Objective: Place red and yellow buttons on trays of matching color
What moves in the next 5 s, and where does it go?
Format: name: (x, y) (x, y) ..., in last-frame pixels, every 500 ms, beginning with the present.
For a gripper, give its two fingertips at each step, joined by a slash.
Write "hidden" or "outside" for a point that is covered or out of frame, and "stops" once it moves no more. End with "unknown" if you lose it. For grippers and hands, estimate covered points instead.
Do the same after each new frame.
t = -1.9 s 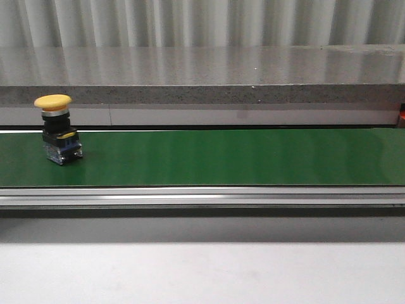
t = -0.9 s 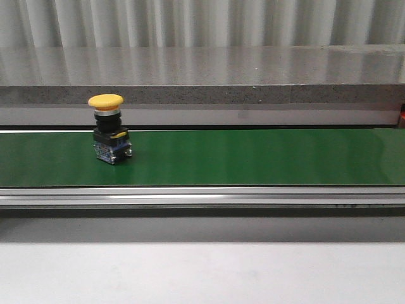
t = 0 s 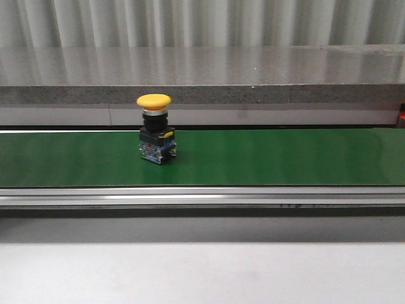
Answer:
yellow mushroom push button: (156, 129) (182, 129) (206, 129) (231, 128) (257, 128) (282, 128) (308, 127) (334, 127) (366, 116) (404, 73) hidden
red mushroom push button: hidden hidden hidden (1, 134) (11, 134) (35, 134) (60, 133) (86, 133) (112, 133) (139, 132) (165, 132)
black robot gripper: outside outside outside outside outside outside outside (360, 93)/(399, 90) (341, 111)/(380, 108) (387, 68)/(404, 66) outside

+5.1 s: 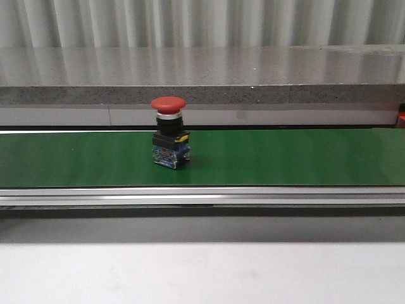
red mushroom push button: (170, 132) (196, 132) (223, 132) (249, 132) (276, 132) (302, 131) (329, 131) (357, 131) (386, 131) (402, 130) hidden

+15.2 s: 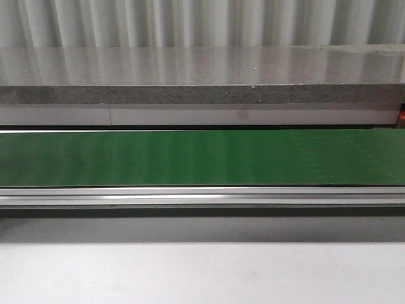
yellow mushroom push button: hidden hidden hidden (0, 134) (11, 133) (36, 133) (64, 132) (90, 132) (115, 132) (141, 132) (169, 131)

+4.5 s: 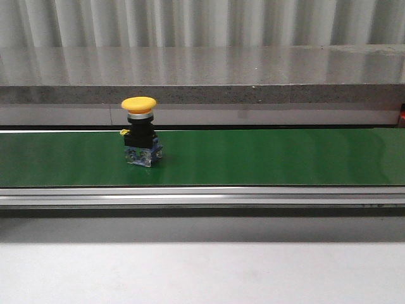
yellow mushroom push button: (141, 132) (169, 131) (197, 131) (223, 131) (250, 130) (276, 130) (303, 130) (330, 130) (356, 130) (383, 129) (401, 124)
red mushroom push button: hidden hidden hidden hidden hidden (8, 129) (31, 128) (55, 128) (78, 128) (104, 128) (129, 127)
black robot gripper: outside outside outside outside outside outside outside outside outside (397, 96)/(404, 92) (393, 116)/(404, 113)

